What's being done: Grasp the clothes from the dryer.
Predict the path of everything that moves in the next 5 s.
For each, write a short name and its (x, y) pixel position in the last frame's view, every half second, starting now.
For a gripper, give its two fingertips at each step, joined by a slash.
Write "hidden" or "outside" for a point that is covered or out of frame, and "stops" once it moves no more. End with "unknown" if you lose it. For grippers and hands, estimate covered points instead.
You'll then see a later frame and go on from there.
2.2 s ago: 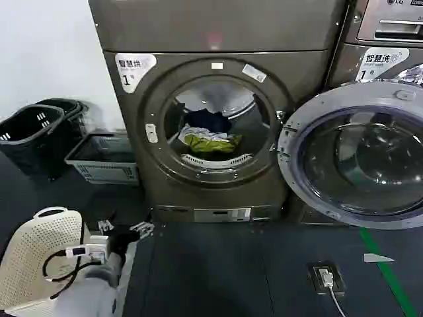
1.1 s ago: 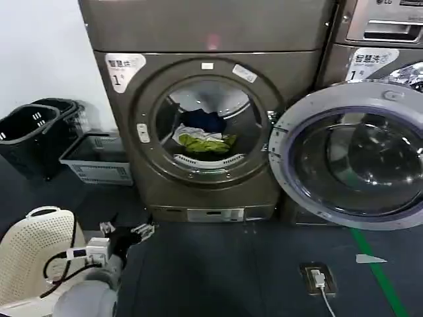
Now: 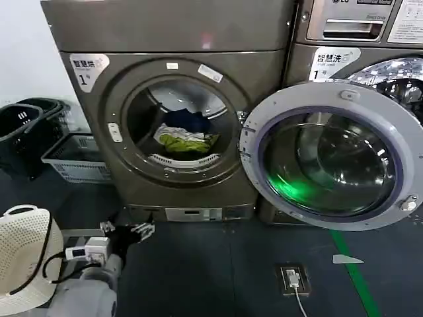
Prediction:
yellow-green garment: (188, 143) (178, 143) (178, 143) (178, 147) (177, 152) (174, 158) (173, 164) (172, 171) (170, 178) (165, 189) (162, 198)
white garment: (178, 135) (168, 135) (168, 135) (167, 138) (166, 143) (163, 149) (161, 155) (160, 162) (158, 169) (155, 177) (153, 185)

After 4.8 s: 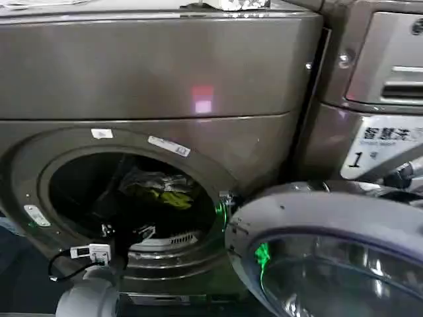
yellow-green garment: (163, 195) (161, 203) (161, 205) (161, 205) (161, 205) (162, 206) (165, 207) (168, 209) (168, 208) (168, 203) (167, 194)
white garment: (154, 182) (153, 189) (153, 192) (153, 192) (154, 193) (156, 194) (157, 195) (159, 197) (158, 196) (156, 192) (153, 187)
left gripper: (119, 213)/(151, 215) (119, 207)/(150, 210) (121, 200)/(151, 204) (125, 192)/(153, 196) (128, 185)/(155, 189) (131, 184)/(157, 188) (134, 188)/(161, 192) (137, 191)/(165, 195) (145, 192)/(161, 196) (147, 187)/(156, 190) (143, 177)/(150, 180)

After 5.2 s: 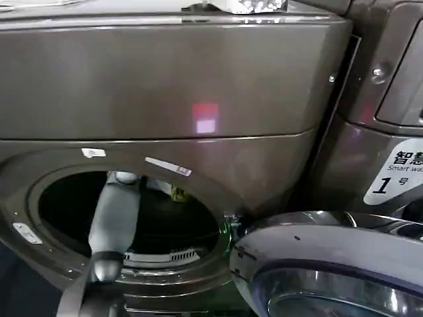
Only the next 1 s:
left gripper: (141, 174)/(148, 176) (142, 164)/(148, 166) (142, 162)/(149, 164)

